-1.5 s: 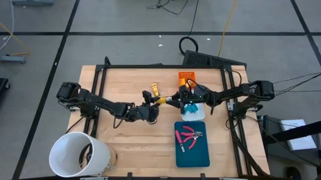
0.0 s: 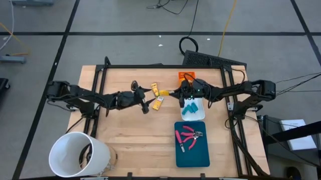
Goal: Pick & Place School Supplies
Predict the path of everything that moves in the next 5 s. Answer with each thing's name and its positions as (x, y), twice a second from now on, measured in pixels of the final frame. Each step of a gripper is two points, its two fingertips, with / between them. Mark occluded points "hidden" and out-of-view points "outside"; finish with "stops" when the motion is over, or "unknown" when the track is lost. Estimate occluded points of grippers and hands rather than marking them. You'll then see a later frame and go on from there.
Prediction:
yellow glue tube: (166, 93) (175, 89) (184, 84) (188, 80) (187, 77) stops
robot's left gripper: (152, 90)/(156, 99) (149, 90)/(153, 98) (149, 91)/(153, 98) (149, 91)/(153, 98) (149, 91)/(153, 98) (151, 91)/(156, 96) (154, 90)/(160, 93) (151, 88)/(156, 94) (152, 81)/(159, 85) (153, 82)/(159, 86) (141, 90)/(146, 96)
robot's right gripper: (169, 94)/(169, 94) (188, 79)/(188, 78) (190, 79)/(191, 78) (189, 78)/(191, 77) (185, 80)/(187, 79) (182, 81)/(183, 80) (180, 83)/(181, 81) stops

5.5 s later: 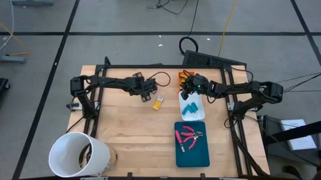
yellow glue tube: (152, 89) (152, 88) (151, 88) (149, 93) (147, 101) (147, 101) (147, 101) (148, 101) (148, 99) (148, 98) (152, 95)
robot's left gripper: (143, 82)/(146, 90) (151, 85)/(150, 93) (149, 83)/(148, 91) (143, 91)/(144, 99) (146, 95)/(144, 103) (146, 97)/(144, 104) (142, 98)/(142, 106) (141, 97)/(139, 105) (141, 99)/(140, 106) (143, 97)/(143, 101) (149, 86)/(149, 89)

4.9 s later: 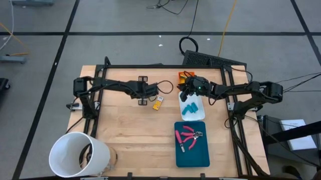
yellow glue tube: (150, 96) (161, 90) (161, 91) (161, 90) (163, 91) (165, 91) (166, 91) (170, 89) (179, 84) (188, 79) (191, 79)
robot's left gripper: (145, 88)/(145, 91) (159, 84)/(159, 87) (159, 85)/(160, 88) (160, 84)/(160, 88) (163, 86)/(163, 90) (163, 87)/(163, 90) (163, 87)/(164, 92) (166, 89)/(168, 100) (165, 89)/(167, 99) stops
robot's right gripper: (177, 87)/(179, 85) (170, 93)/(170, 91) (166, 96)/(168, 91) (166, 96)/(168, 91) (164, 95)/(166, 90) (165, 93)/(167, 89) (165, 92)/(166, 91) (170, 87)/(171, 86) (188, 78)/(189, 77) (190, 78)/(192, 77) (186, 79)/(192, 75)

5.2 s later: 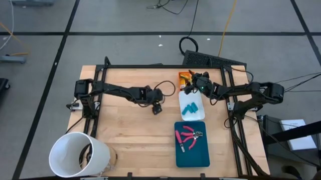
yellow glue tube: hidden hidden hidden hidden (156, 94) (165, 97) (169, 97) (170, 97) (169, 96) (172, 93) (176, 88)
robot's left gripper: (157, 95)/(161, 104) (155, 100)/(160, 107) (150, 103)/(156, 109) (152, 105)/(155, 109) (153, 93)/(154, 98) (163, 94)/(163, 99) (167, 94)/(167, 99) (167, 94)/(167, 99) (169, 98)/(169, 103) (172, 106)/(172, 115) (152, 91)/(154, 100)
robot's right gripper: (185, 79)/(191, 75) (184, 80)/(190, 76) (184, 81)/(190, 76) (184, 81)/(190, 76) (177, 87)/(181, 82) (174, 97)/(175, 92) (172, 99)/(174, 94) (173, 98)/(173, 96) (173, 98)/(173, 97) (173, 96)/(173, 96) (180, 86)/(181, 85)

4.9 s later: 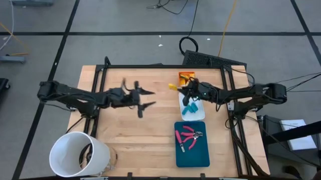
yellow glue tube: (176, 88) (179, 87) (183, 85) (186, 84) stops
robot's left gripper: (157, 94)/(158, 103) (142, 87)/(145, 94) (142, 87)/(145, 94) (141, 86)/(144, 94) (127, 90)/(129, 98) (120, 91)/(122, 98) (120, 93)/(122, 100) (123, 95)/(125, 102) stops
robot's right gripper: (177, 90)/(178, 89) (189, 81)/(190, 80) (188, 82)/(190, 80) (188, 82)/(192, 79) (196, 92)/(198, 86) (201, 95)/(203, 90) (203, 99)/(204, 93) (200, 100)/(201, 94) (199, 107)/(199, 101) (200, 112)/(199, 106) (200, 112)/(199, 106)

